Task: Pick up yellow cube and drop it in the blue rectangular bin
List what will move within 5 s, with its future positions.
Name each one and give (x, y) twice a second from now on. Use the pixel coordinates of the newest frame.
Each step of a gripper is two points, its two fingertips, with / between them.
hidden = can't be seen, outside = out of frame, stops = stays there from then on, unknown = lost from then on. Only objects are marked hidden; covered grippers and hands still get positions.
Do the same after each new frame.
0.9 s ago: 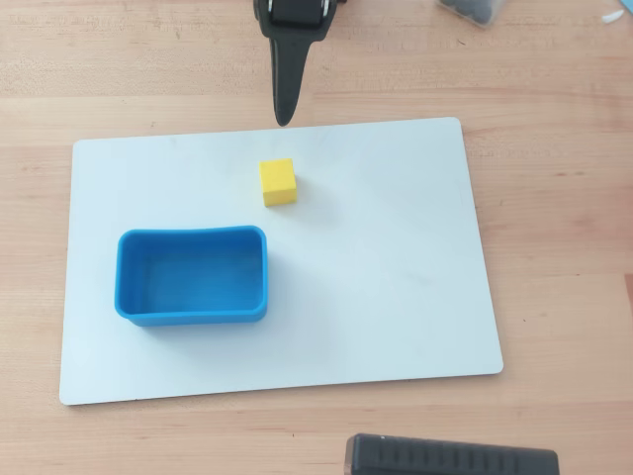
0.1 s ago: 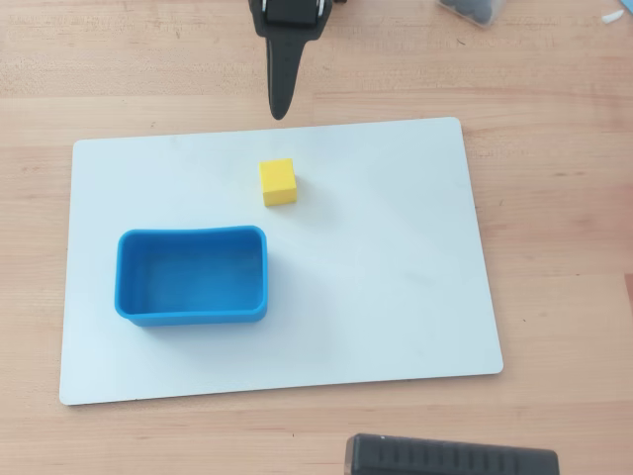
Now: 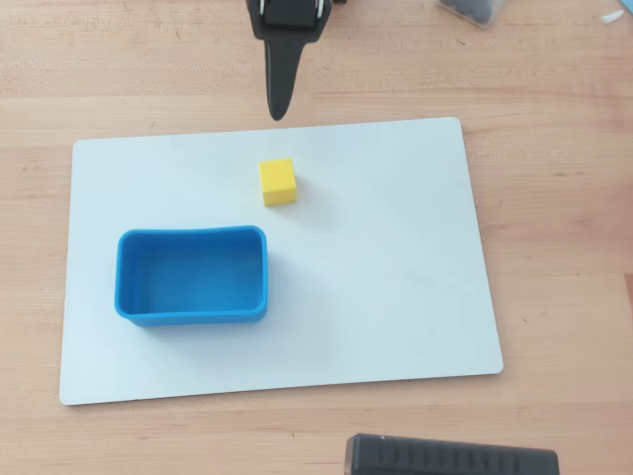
yellow cube: (278, 182) (278, 182) (278, 182) (278, 182) (278, 182) (278, 182) (278, 179) (279, 162) (258, 177) (235, 234) (233, 264)
gripper: (278, 128)/(278, 128) (265, 175)/(265, 175) (288, 181)/(288, 181) (278, 177)/(279, 151) (274, 180)/(276, 150) (277, 183)/(279, 152) (278, 189)/(279, 171) (280, 174)/(281, 157) (264, 191)/(266, 174) (233, 258)/(237, 239) (221, 278)/(228, 257)

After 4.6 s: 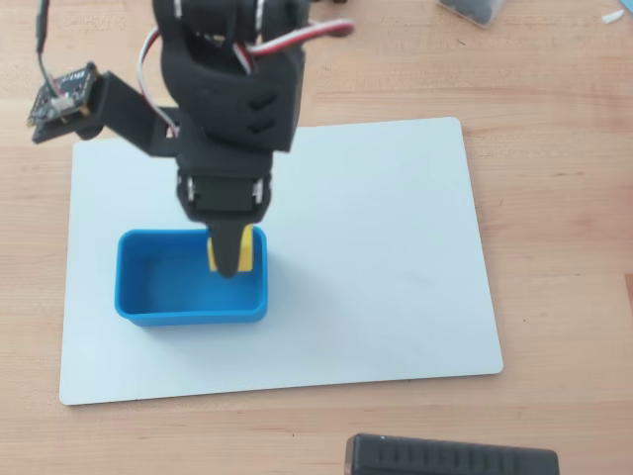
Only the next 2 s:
yellow cube: (230, 246) (234, 268) (237, 290) stops
gripper: (231, 266)/(236, 247) (222, 278)/(228, 257) (225, 255)/(231, 235) (245, 163)/(245, 163) (275, 119)/(275, 119)

